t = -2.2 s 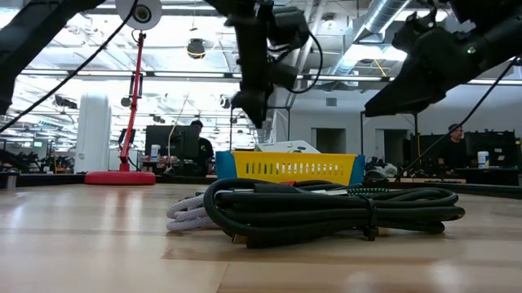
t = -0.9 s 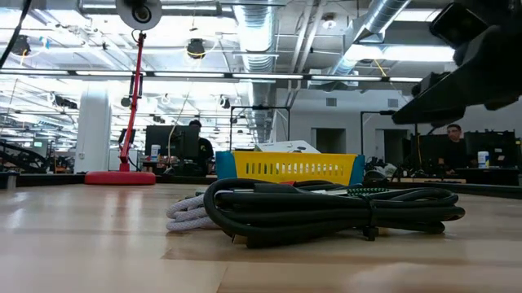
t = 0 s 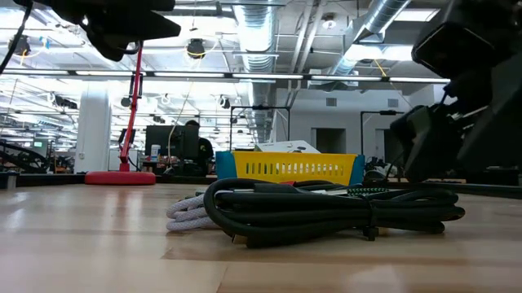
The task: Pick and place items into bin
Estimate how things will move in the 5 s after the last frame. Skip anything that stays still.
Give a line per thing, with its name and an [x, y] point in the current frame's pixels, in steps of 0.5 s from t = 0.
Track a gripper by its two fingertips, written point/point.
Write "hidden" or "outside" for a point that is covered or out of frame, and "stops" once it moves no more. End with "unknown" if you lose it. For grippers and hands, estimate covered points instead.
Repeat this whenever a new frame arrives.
thick black cable bundle: [333, 213] [333, 213] [322, 214] [314, 215] [314, 215] [302, 212] [280, 172] [312, 91] hidden hidden hidden
robot's left gripper: [181, 29]/[176, 6] [170, 14]/outside [169, 13]/outside [169, 13]/outside [168, 13]/outside [168, 14]/outside [167, 15]/outside [167, 15]/outside [160, 8]/outside [156, 17]/outside [152, 30]/outside
robot's right gripper: [461, 166]/[412, 178] [452, 181]/[415, 191] [469, 155]/[421, 171] [445, 232]/[396, 226] [429, 228]/[392, 223] [492, 224]/[477, 226] [419, 129]/[410, 131] [350, 71]/[348, 71] [318, 94]/[318, 93] [312, 105]/[313, 103] [320, 95]/[319, 97]

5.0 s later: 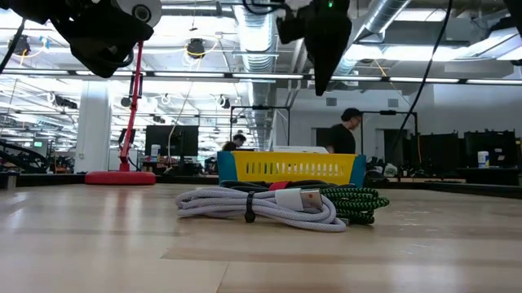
black cable with red strap: [285, 194] [285, 194] [285, 194] [285, 194] [285, 194] [279, 192] [278, 192] [276, 192] [275, 163] [275, 121] [285, 103]
green braided cable: [300, 204] [300, 204] [300, 204] [300, 204] [300, 204] [298, 206] [295, 207] [292, 208] stops
white braided USB cable: [261, 209] [261, 209] [261, 209] [261, 209] [261, 209] [259, 211] [252, 212] [244, 214] stops
yellow plastic basket: [294, 174] [294, 174] [294, 174] [294, 174] [294, 174] [288, 168] [285, 169] [282, 170] [283, 173] stops
robot's right gripper: [320, 95]/[319, 97] [313, 49]/[310, 57] [312, 80]/[308, 88] [319, 129]/[314, 137] [314, 147]/[311, 153] [306, 214]/[303, 216] [304, 218]/[302, 219] [305, 219]/[305, 220] [302, 199]/[301, 200] [295, 112]/[295, 111] [298, 74]/[297, 72]

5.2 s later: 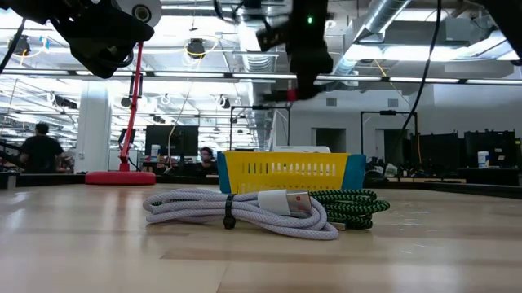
green braided cable: [290, 208] [290, 208] [290, 208] [290, 208] [290, 208] [290, 208] [290, 208] [287, 206] [284, 205] [273, 169] [279, 109]
robot's left gripper: [152, 30]/outside [140, 27]/outside stops
robot's right gripper: [303, 99]/[302, 96] [301, 110]/[301, 108] [304, 108]/[304, 107] [287, 82]/[279, 91] [301, 145]/[288, 148] [295, 175]/[285, 176] [308, 209]/[300, 210] [316, 219]/[311, 218] [320, 220]/[320, 220] [318, 173]/[318, 173] [309, 95]/[309, 95]

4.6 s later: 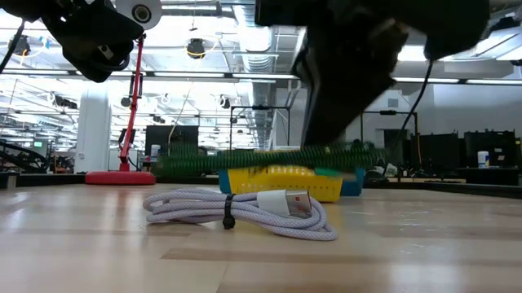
green braided cable: [271, 160] [282, 96] [290, 97] [302, 119] hidden hidden hidden hidden hidden hidden hidden
robot's left gripper: [141, 28]/outside [141, 28]/outside [141, 28]/outside [141, 28]/outside [141, 28]/outside [135, 32]/outside [148, 45]/[127, 6] [166, 50]/[150, 23] [208, 58]/[209, 39] [222, 32]/outside outside
robot's right gripper: [312, 156]/[312, 156] [309, 86]/[309, 86] [306, 91]/[306, 91] [312, 113]/[312, 113] [303, 116]/[303, 113] [341, 95]/[338, 92] [388, 93]/[388, 93] [388, 31]/[384, 37] [407, 76]/[399, 80] [398, 92]/[391, 94] [387, 108]/[382, 109]

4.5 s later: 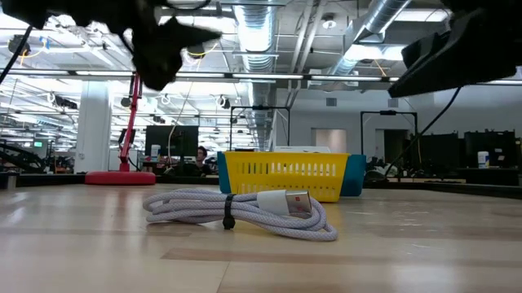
white braided USB cable: [241, 214] [241, 214] [241, 214] [241, 214] [242, 214] [247, 216] [248, 135] [249, 54] [260, 91] [263, 113] [266, 148]
robot's left gripper: [222, 32]/outside outside [241, 125]/[232, 109] [226, 138]/[216, 120] [236, 202]/[225, 197] [260, 263]/[250, 275] [236, 215]/[231, 217] [269, 66]/[266, 69] [270, 103]/[269, 105] [272, 120]/[272, 121] [268, 136]/[267, 140]
robot's right gripper: [398, 92]/[391, 94] [387, 108]/[382, 109] [387, 109]/[382, 109] [387, 109]/[382, 109] [388, 110]/[383, 110] [388, 110]/[383, 110] [388, 110]/[383, 110] [388, 110]/[383, 111] [388, 110]/[383, 110] [390, 115]/[385, 115] [391, 118]/[386, 118]

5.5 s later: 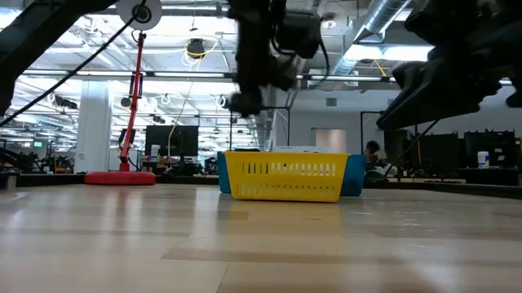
robot's left gripper: [248, 109]/[246, 119] [242, 80]/[241, 91] [252, 49]/[250, 60] outside outside outside outside [121, 11]/outside [130, 37]/[119, 18] [119, 16]/outside [126, 72]/[114, 59]
robot's right gripper: [382, 128]/[378, 127] [376, 156]/[373, 154] [343, 140]/[339, 139] [377, 69]/[365, 72] outside outside outside outside [453, 24]/[445, 30] outside/[491, 1] [483, 32]/[471, 38]

